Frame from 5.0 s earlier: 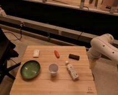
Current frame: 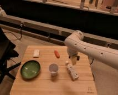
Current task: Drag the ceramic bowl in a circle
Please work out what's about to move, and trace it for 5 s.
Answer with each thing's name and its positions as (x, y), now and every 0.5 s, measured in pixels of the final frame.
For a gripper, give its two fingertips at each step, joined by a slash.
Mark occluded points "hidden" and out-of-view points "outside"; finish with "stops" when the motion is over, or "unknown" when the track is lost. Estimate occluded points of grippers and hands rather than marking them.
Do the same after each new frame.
robot's right gripper: (74, 64)/(69, 52) (71, 63)/(65, 51) (68, 63)/(62, 51) (65, 62)/(58, 51) (63, 62)/(56, 51) (60, 62)/(53, 51) (57, 62)/(50, 52) (54, 63)/(46, 53) (52, 63)/(43, 54) (49, 64)/(40, 55) (47, 65)/(38, 57)

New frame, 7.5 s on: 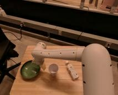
green ceramic bowl: (30, 70) (30, 70) (30, 70) (30, 70) (30, 70) (30, 70) (27, 69) (26, 69) (26, 69) (27, 69) (29, 68)
robot's right gripper: (44, 69)/(34, 63) (43, 69)/(35, 64) (42, 69)/(36, 64) (41, 66)/(40, 65) (45, 64)/(43, 63) (46, 67)/(38, 62) (46, 69)/(35, 63) (45, 69)/(34, 64) (42, 71)/(31, 67) (40, 69)/(35, 68) (40, 69)/(37, 69)

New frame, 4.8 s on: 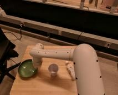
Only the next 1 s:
green ceramic bowl: (28, 69) (30, 66) (32, 65)
robot's right gripper: (39, 70)/(37, 69) (41, 67)/(39, 66) (43, 69)/(40, 68)

